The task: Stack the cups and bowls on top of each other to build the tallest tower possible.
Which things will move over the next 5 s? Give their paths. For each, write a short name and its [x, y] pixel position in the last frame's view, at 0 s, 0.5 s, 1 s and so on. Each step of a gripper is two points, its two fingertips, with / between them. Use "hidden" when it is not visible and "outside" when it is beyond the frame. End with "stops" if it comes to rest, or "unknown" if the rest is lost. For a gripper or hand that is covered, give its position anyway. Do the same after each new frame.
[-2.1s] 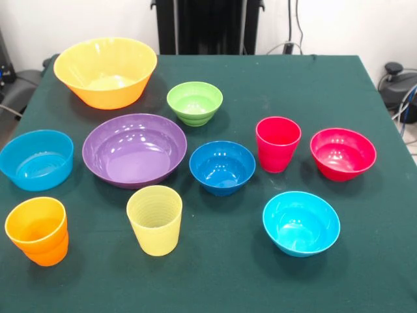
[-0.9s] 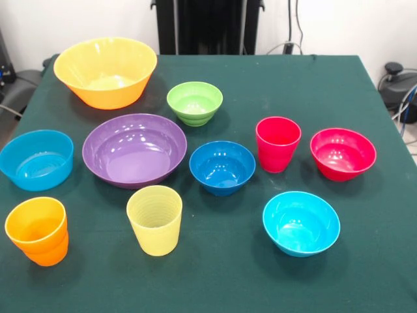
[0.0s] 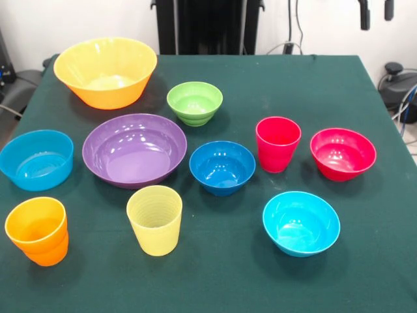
gripper: [390, 19]/[373, 27] [377, 33]/[362, 42] [362, 51]/[349, 59] [354, 64]/[341, 72] [351, 69]/[336, 77] [356, 74]/[341, 83] [370, 79]/[354, 88] [392, 88]/[377, 99] [404, 105]/[387, 117] [390, 122]/[373, 134] [380, 126]/[363, 138]

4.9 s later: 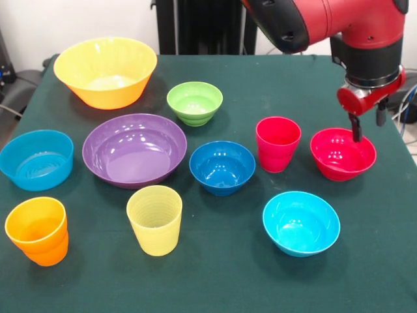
gripper: [382, 126]/[365, 137] [387, 115]/[373, 127] [405, 106]/[393, 118] [389, 114]/[376, 125] [382, 117]/[369, 128] [386, 120]/[373, 131] [385, 121]/[373, 132] [389, 121]/[376, 133] [397, 113]/[384, 125] [399, 112]/[385, 123] [392, 115]/[378, 126]

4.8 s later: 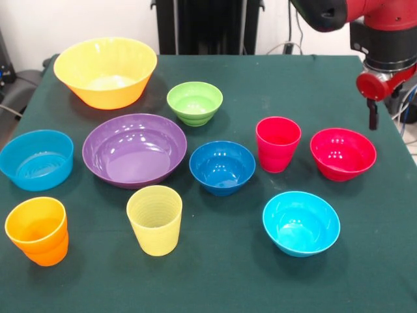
red bowl: [343, 155] [343, 155] [343, 155] [343, 155] [343, 155] [347, 154] [351, 152] [352, 150] [351, 149] [354, 153] [355, 156]
gripper: [394, 114]/[380, 125] [389, 116]/[375, 128] [382, 118]/[367, 129] [375, 122]/[359, 133] [378, 127]/[362, 138] [377, 142]/[360, 153] [374, 143]/[358, 155] [377, 142]/[361, 154] [375, 145]/[369, 149] [378, 145]/[376, 147] [379, 145]/[378, 145]

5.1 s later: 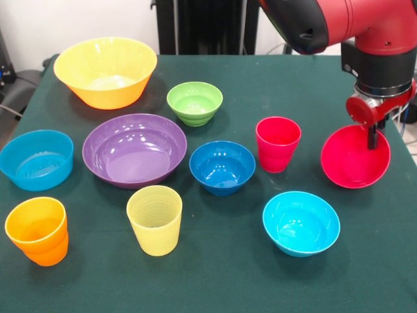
red bowl: [356, 156] [355, 156] [351, 152] [353, 140] [353, 133] [344, 128] [342, 126] [343, 122] [344, 112] [345, 101] [347, 94]
gripper: [379, 145]/[379, 145] [379, 145]/[379, 145] [376, 141]/[376, 141] [378, 129]/[378, 129] [377, 121]/[377, 121] [367, 115]/[367, 115] [367, 115]/[367, 115] [368, 111]/[368, 111] [368, 101]/[368, 101] [370, 90]/[370, 90] [373, 82]/[373, 82]

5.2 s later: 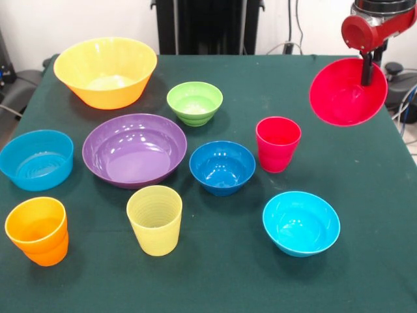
red bowl: [348, 92] [353, 91] [355, 89] [356, 89] [356, 89] [356, 89] [355, 90] [355, 99] [352, 114] [333, 120] [314, 119]
gripper: [374, 81]/[374, 81] [378, 79]/[378, 79] [380, 78]/[380, 78] [381, 77]/[381, 77] [381, 78]/[381, 78] [380, 78]/[380, 78] [380, 78]/[380, 78] [380, 87]/[380, 87] [378, 103]/[378, 103] [360, 110]/[360, 110] [338, 109]/[338, 109]

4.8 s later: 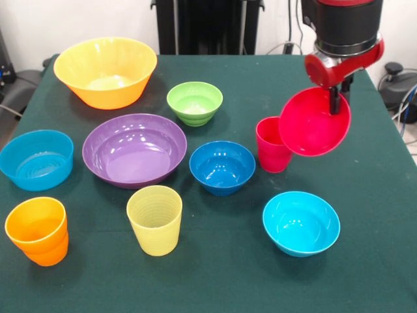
red bowl: [315, 121] [311, 115] [309, 108] [308, 106] [308, 105] [310, 103] [310, 101] [310, 101] [310, 100] stops
gripper: [341, 110]/[341, 110] [336, 105]/[336, 105] [335, 97]/[335, 97] [335, 94]/[335, 94] [335, 94]/[335, 94] [336, 91]/[336, 91] [336, 90]/[336, 90] [336, 90]/[336, 90] stops

